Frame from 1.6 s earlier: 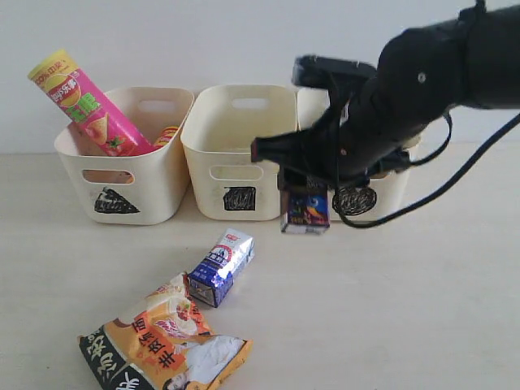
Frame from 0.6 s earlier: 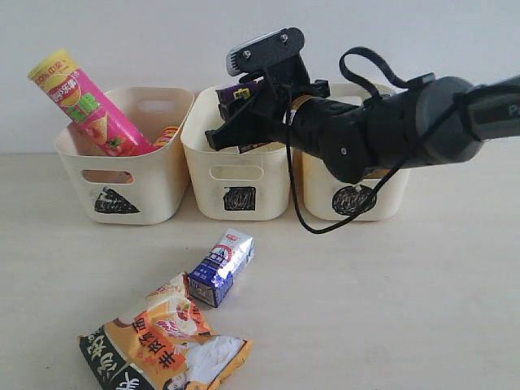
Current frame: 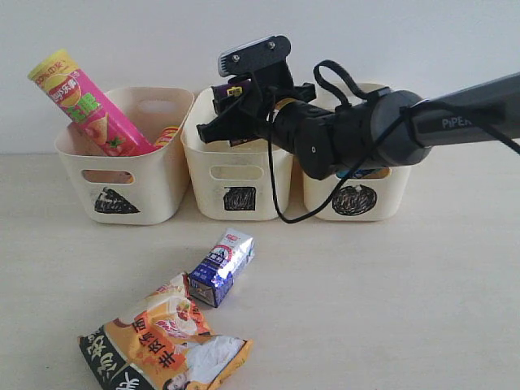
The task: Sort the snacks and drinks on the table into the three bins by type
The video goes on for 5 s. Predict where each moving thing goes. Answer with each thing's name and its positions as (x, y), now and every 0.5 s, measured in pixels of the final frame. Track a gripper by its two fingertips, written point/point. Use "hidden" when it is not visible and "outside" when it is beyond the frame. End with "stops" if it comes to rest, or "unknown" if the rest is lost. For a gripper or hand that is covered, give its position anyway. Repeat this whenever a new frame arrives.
dark purple drink carton: (240, 114) hidden hidden hidden hidden hidden hidden hidden hidden hidden (265, 184)
blue and white milk carton: (221, 267) (221, 267) (221, 267) (221, 267) (221, 267) (221, 267) (221, 267) (221, 267) (220, 273) (220, 249) (210, 151)
robot's right gripper: (217, 107)/(245, 96) (225, 109)/(254, 100) (236, 96)/(247, 93) (272, 206)/(272, 206) (253, 231)/(265, 230) (195, 236)/(268, 244) (191, 227)/(258, 245) (190, 250)/(253, 269) (207, 260)/(239, 269) (202, 240)/(236, 242) (182, 121)/(219, 120)

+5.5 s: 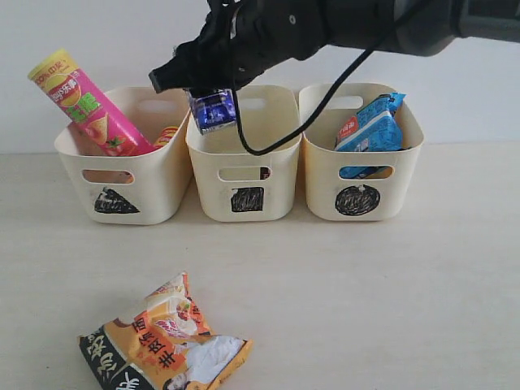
blue and white milk carton: (210, 100) (218, 102) (230, 131) (229, 153) (229, 171) stops
robot's right gripper: (185, 82)/(218, 70) (201, 95)/(230, 83) (206, 103)/(244, 93) (243, 89)/(261, 85) (278, 149)/(278, 149) (267, 284)/(267, 284) (253, 293)/(253, 293) (207, 313)/(248, 315) (213, 352)/(275, 361) (192, 353)/(247, 385) (187, 337)/(236, 377)

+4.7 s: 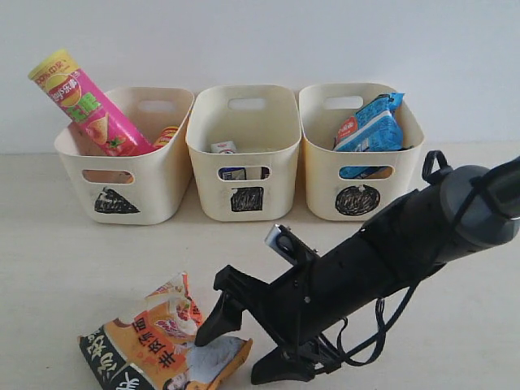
orange noodle packet: (162, 344) (156, 346) (164, 336) (177, 321) (194, 302) (213, 245) (262, 122) (356, 39) (364, 66) (365, 109) (349, 148)
robot's right gripper: (195, 345)/(247, 381) (174, 348)/(224, 388) (207, 369)/(209, 370) (218, 288)/(219, 288) (208, 258)/(209, 258) (219, 183)/(219, 184) (277, 48)/(277, 49) outside (377, 20)/(378, 20) (374, 38)/(383, 60) (375, 36)/(398, 70)

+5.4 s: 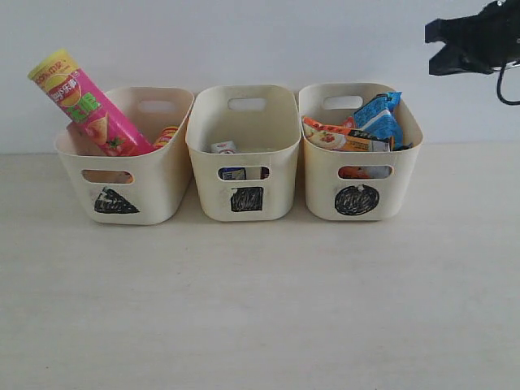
robot's right gripper: (432, 70)/(433, 70) (485, 97)/(486, 97) outside outside outside stops

